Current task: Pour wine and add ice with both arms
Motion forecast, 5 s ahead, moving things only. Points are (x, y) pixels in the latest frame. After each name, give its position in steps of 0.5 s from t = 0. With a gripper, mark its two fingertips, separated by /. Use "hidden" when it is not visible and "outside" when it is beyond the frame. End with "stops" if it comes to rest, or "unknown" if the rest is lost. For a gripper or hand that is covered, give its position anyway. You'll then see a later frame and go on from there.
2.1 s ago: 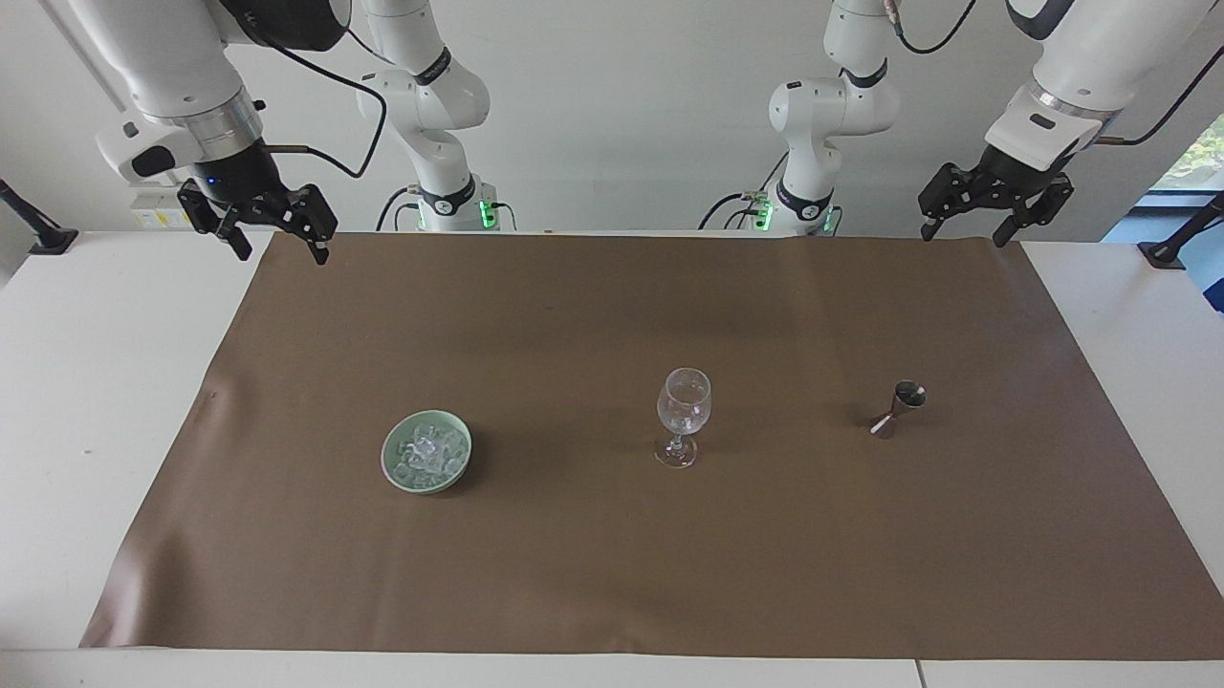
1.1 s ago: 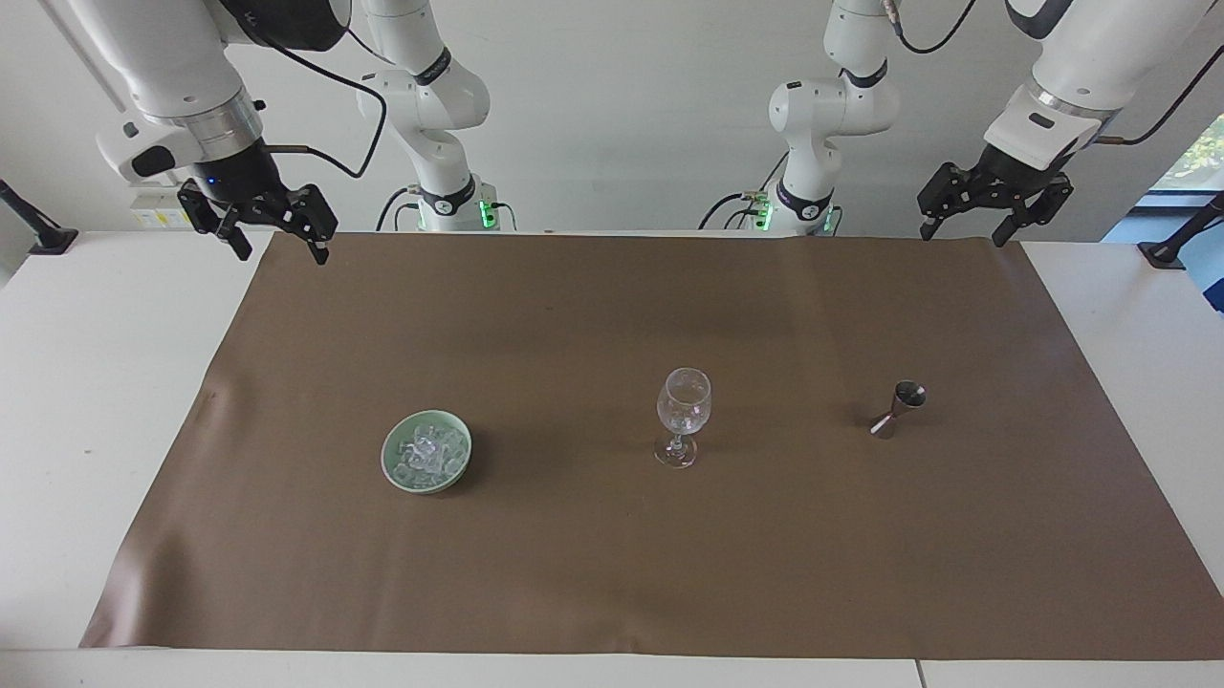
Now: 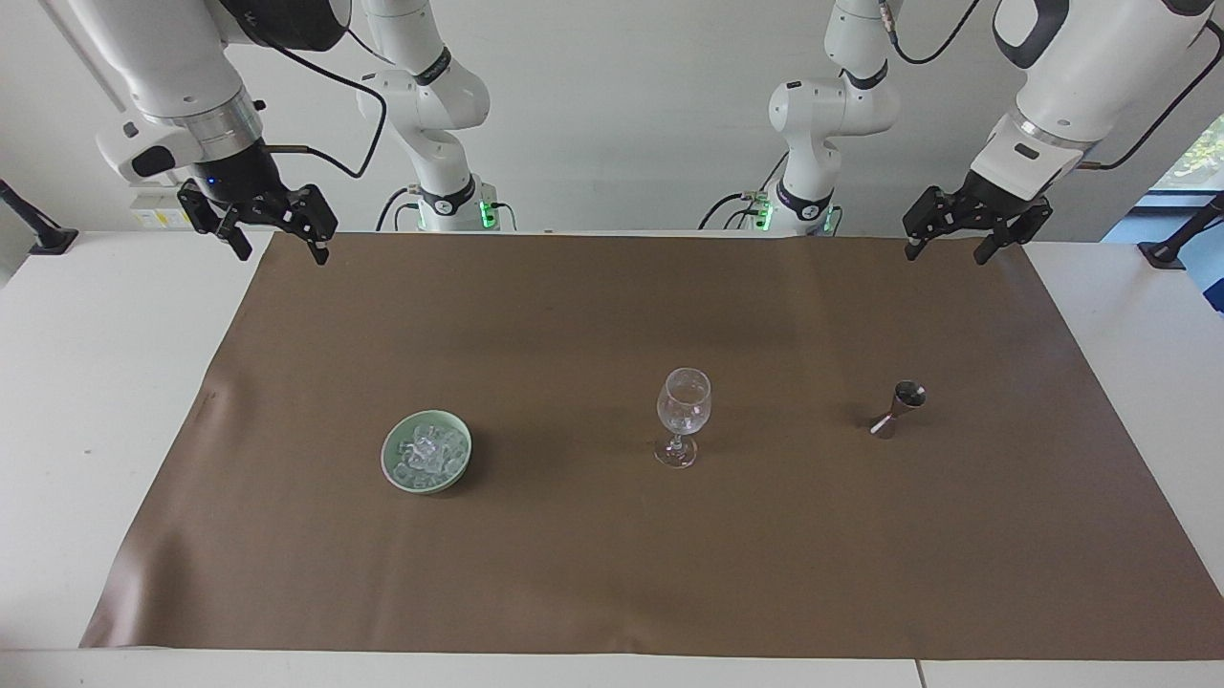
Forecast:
robot's left gripper: (914, 255)/(978, 258) (916, 277)/(970, 271) (927, 292)/(960, 269) (930, 311)/(937, 274) (937, 331)/(930, 288) (958, 360)/(940, 313) (971, 374)/(945, 326) (963, 401)/(935, 353) (951, 417)/(923, 371) (929, 431)/(898, 386) (916, 439)/(885, 395)

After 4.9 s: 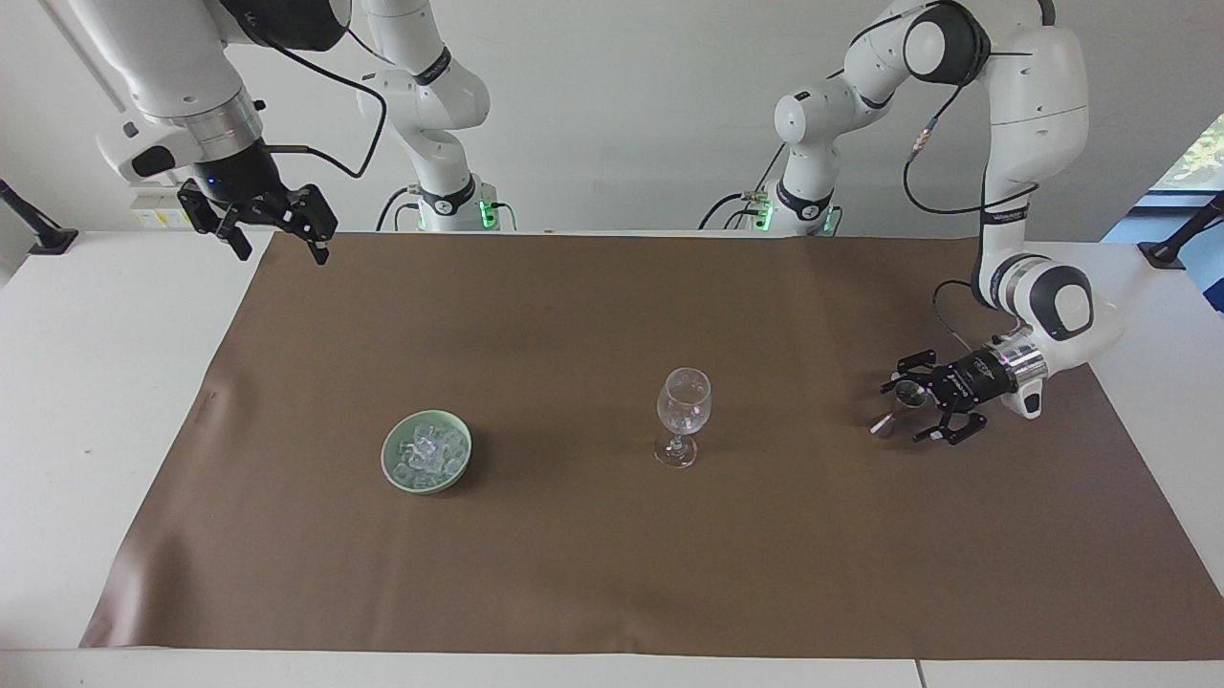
metal jigger: (899, 409) (899, 409) (899, 409) (899, 409) (899, 409) (899, 409) (899, 411) (895, 409) (881, 399) (848, 383) (803, 377)
robot's left gripper: (916, 439)/(885, 394) (911, 438)/(881, 394) (912, 439)/(882, 397) (904, 435)/(883, 405) (900, 432)/(884, 409) (897, 428)/(887, 413) (895, 426)/(888, 415) (891, 424)/(884, 413) (877, 419)/(870, 407) (841, 397)/(835, 385) (797, 395)/(792, 382)

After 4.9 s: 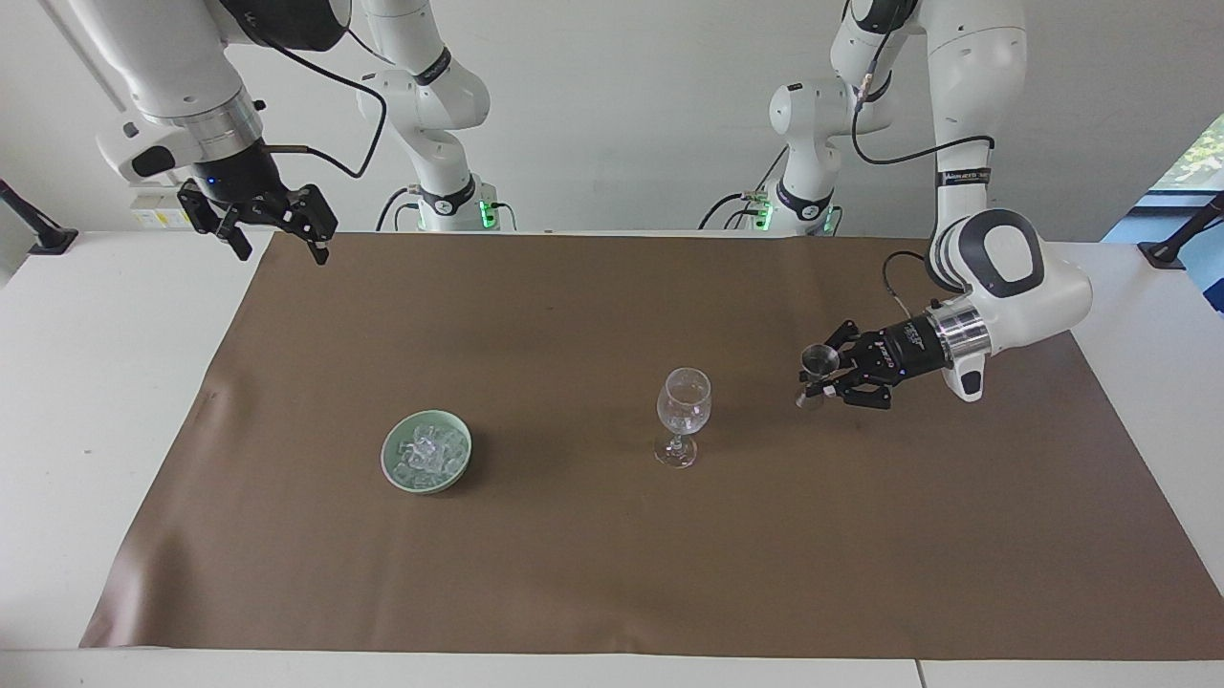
metal jigger: (815, 376) (776, 378) (753, 382) (750, 380) (744, 378) (739, 378) (738, 382) stops
robot's left gripper: (809, 393)/(804, 381) (773, 395)/(767, 383) (748, 400)/(742, 387) (744, 399)/(739, 387) (741, 397)/(736, 385) (735, 397)/(730, 386) (739, 402)/(734, 391) stops

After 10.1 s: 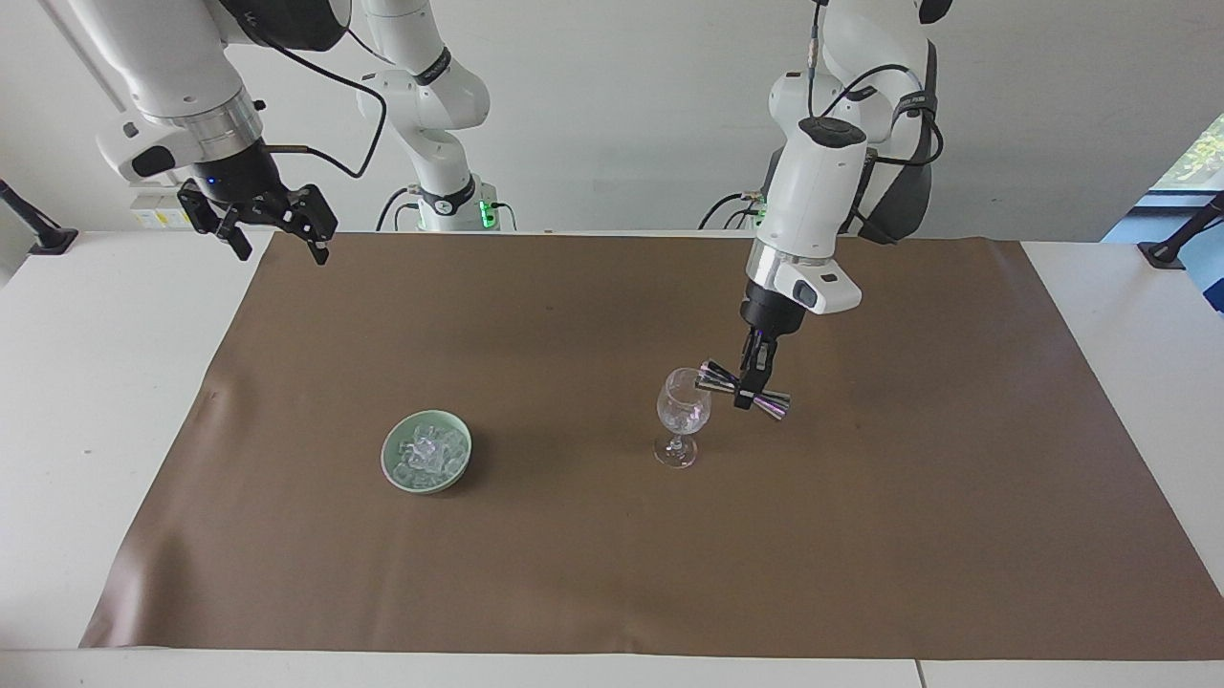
metal jigger: (744, 390) (740, 386) (744, 386) (738, 382) (740, 382) (741, 382) (736, 381) (733, 380) (737, 381) (750, 380) (775, 373)
robot's left gripper: (743, 406)/(743, 398) (739, 402)/(740, 394) (743, 401)/(743, 393) (738, 397)/(740, 389) (741, 398)/(743, 390) (742, 399)/(744, 391) (737, 398)/(740, 390) (733, 397)/(735, 389) (736, 398)/(738, 390) (744, 397)/(744, 388) (772, 391)/(771, 381)

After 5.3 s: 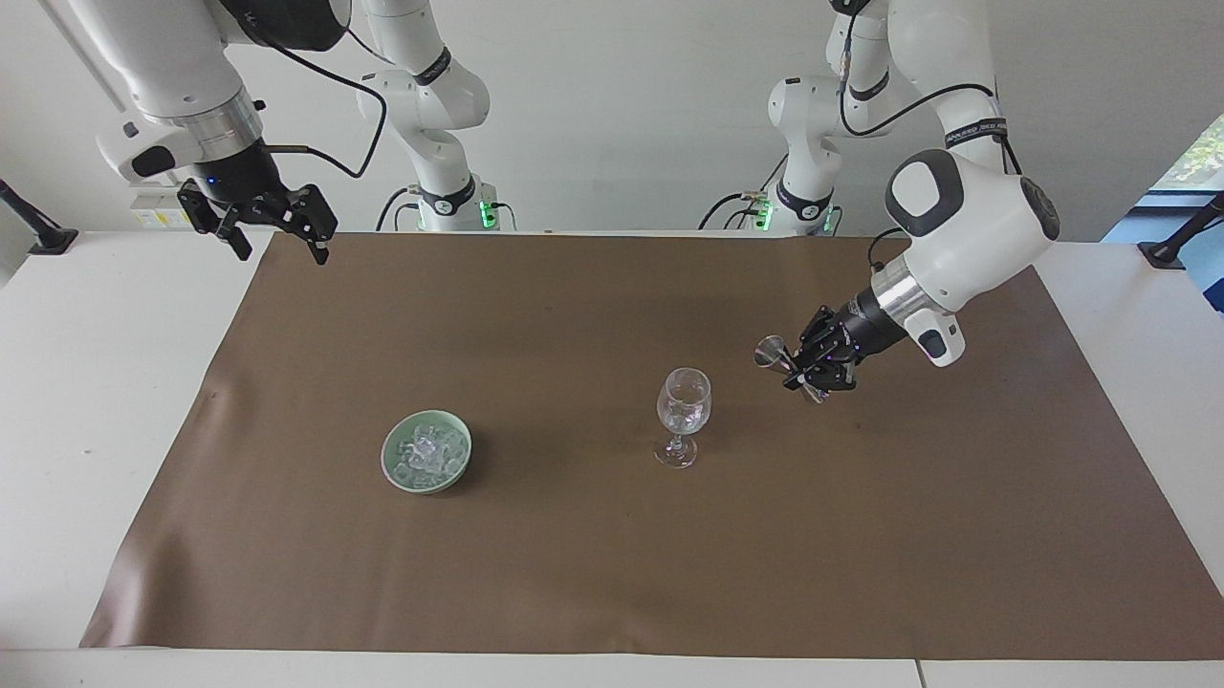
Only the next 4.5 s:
metal jigger: (792, 369) (820, 376) (842, 389) (868, 397) (890, 404) stops
robot's left gripper: (790, 386)/(788, 375) (817, 395)/(814, 384) (838, 405)/(834, 393) (861, 415)/(856, 404) (890, 421)/(884, 409) stops
robot's right gripper: (249, 256)/(320, 260) (249, 256)/(320, 260) (249, 256)/(321, 260) (296, 312)/(363, 314) (378, 416)/(438, 418) (395, 430)/(453, 432) (391, 438)/(448, 442) (387, 434)/(438, 448) (404, 437)/(445, 456) (405, 441)/(435, 457)

